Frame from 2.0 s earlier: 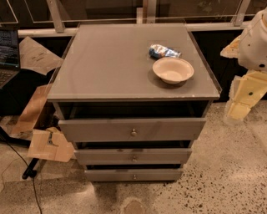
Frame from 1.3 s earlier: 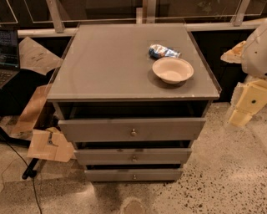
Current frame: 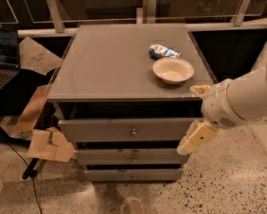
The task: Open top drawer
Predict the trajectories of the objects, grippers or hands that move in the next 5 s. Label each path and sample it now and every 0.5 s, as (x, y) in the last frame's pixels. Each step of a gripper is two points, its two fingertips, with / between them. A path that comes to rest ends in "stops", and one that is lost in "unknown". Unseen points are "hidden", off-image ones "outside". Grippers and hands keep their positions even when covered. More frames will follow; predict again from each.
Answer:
robot gripper with yellow fingers: (191, 89)/(179, 152) (179, 96)/(169, 147) (171, 109)/(166, 135) (167, 120)/(166, 124) (170, 122)/(169, 125) (175, 124)/(175, 127) (184, 125)/(183, 128) (180, 123)/(180, 125) (177, 122)/(177, 125) (177, 121)/(177, 124) (177, 117)/(177, 120)

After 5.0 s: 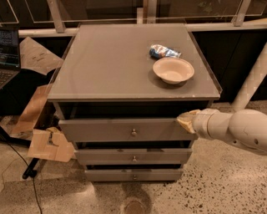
robot gripper with yellow fingers: (177, 117)/(177, 120) (178, 114)/(178, 116) (178, 112)/(177, 114) (177, 111)/(176, 113) (176, 110)/(176, 113) (174, 111)/(174, 113) (173, 111)/(173, 114) (176, 111)/(176, 113) (176, 112)/(176, 115) (177, 113)/(176, 116) (179, 120)/(179, 123)

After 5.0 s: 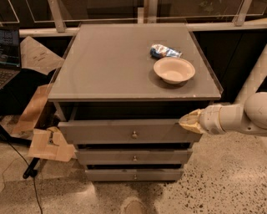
robot gripper with yellow fingers: (179, 120)/(179, 123) (178, 119)/(177, 122) (178, 117)/(177, 120) (180, 116)/(179, 119) (177, 115)/(177, 118) (172, 114)/(172, 117) (167, 113)/(167, 116) (168, 113)/(168, 116) (170, 115)/(169, 118) (171, 116)/(170, 119) (171, 118)/(171, 121)

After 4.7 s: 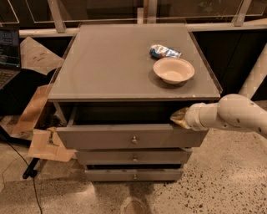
gray drawer with metal knob: (133, 125) (133, 126) (133, 128) (133, 130) (133, 131) (133, 131) (133, 132) (133, 134) (133, 136) (133, 138) (133, 139)
robot gripper with yellow fingers: (171, 117)/(171, 120) (172, 119)/(171, 122) (172, 121)/(172, 124) (172, 124)/(172, 127) (173, 125)/(172, 128) (174, 126)/(174, 129) (176, 127)/(175, 130) (176, 129)/(176, 132) (176, 131)/(176, 134) (176, 136)/(175, 139) (175, 138)/(174, 142)

